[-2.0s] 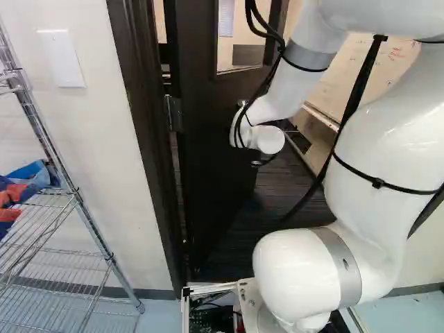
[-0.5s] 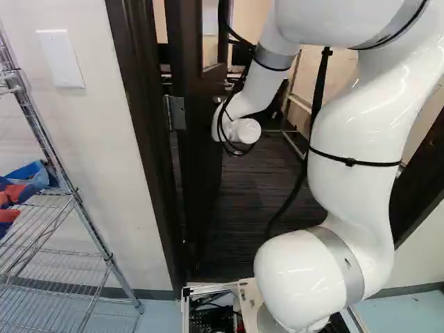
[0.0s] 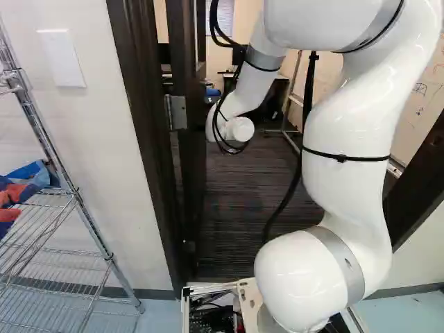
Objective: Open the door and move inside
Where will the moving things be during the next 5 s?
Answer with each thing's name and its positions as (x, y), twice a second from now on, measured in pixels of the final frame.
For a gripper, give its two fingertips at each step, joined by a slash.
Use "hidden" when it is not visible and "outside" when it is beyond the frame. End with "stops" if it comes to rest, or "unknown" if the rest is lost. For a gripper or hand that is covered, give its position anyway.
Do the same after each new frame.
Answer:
dark wooden door with window: (189, 122) (183, 123) (180, 123) stops
robot's right gripper: (202, 126)/(226, 124) (194, 126)/(218, 122) (192, 126)/(215, 122) (193, 125)/(216, 122) (202, 125)/(225, 122) (212, 126)/(236, 124) (221, 128)/(246, 126) (228, 132)/(253, 128) (236, 134)/(261, 130) (235, 135)/(261, 132) (232, 139)/(260, 136)

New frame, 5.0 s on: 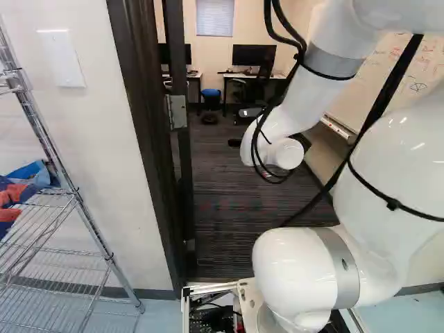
dark wooden door with window: (179, 123) (179, 123) (179, 123) (176, 124) (162, 126) (139, 130) (125, 135) (117, 137) (104, 142) (90, 149) (76, 159)
robot's right gripper: (232, 139)/(260, 136) (230, 145)/(259, 143) (230, 150)/(260, 148) stops

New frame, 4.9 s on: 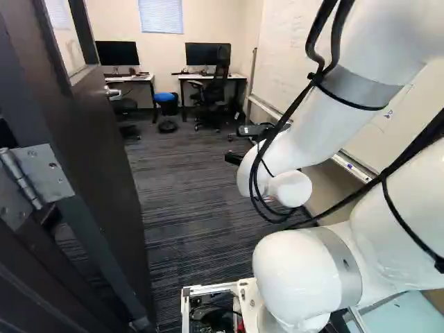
dark wooden door with window: (78, 156) (67, 170) (62, 179) (57, 189) (49, 199) (38, 215) (24, 243) (20, 275) (17, 309) (10, 325) (3, 330)

